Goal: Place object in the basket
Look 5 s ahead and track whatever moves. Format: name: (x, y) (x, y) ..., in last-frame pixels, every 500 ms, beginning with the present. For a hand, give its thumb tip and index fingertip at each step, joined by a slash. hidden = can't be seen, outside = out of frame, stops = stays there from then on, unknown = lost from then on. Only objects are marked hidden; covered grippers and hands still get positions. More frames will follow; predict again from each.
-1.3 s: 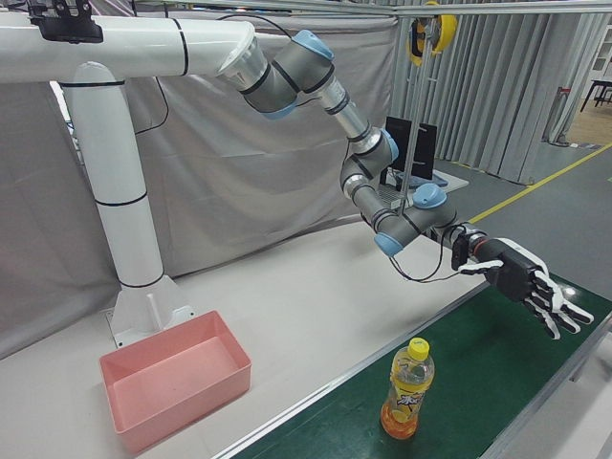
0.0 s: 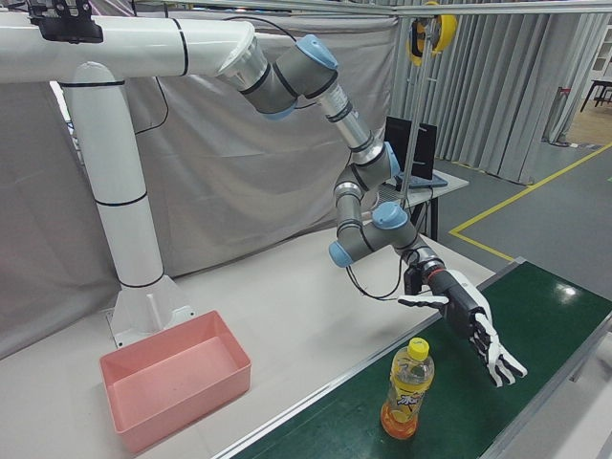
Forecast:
yellow-capped drink bottle: (407, 390) (407, 390) (407, 390) (407, 390) (404, 393) (387, 389) (362, 382) (280, 365) (199, 349) (176, 346) (197, 353)
five-fingered robot hand: (399, 299)/(525, 373) (383, 321)/(513, 402) (369, 337)/(501, 424) (360, 348)/(490, 440) (353, 356)/(476, 457) (347, 373)/(419, 433) (330, 386)/(354, 406) (251, 360)/(263, 388) (172, 335)/(173, 371) (146, 316)/(141, 376) (160, 303)/(153, 399)

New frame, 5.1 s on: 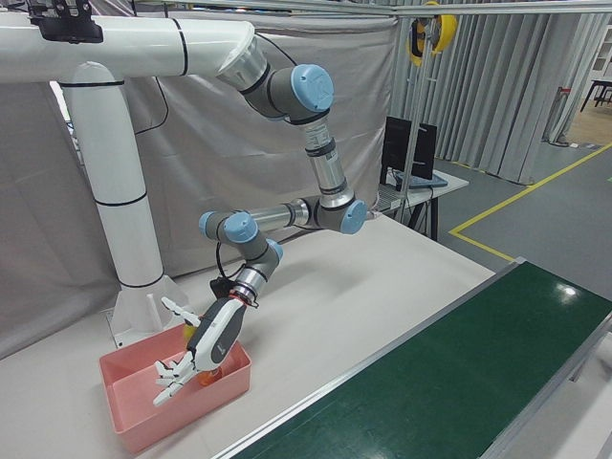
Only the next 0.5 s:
yellow-capped drink bottle: (202, 355) (211, 345)
five-fingered robot hand: (163, 300)/(155, 404) (175, 283)/(178, 392)

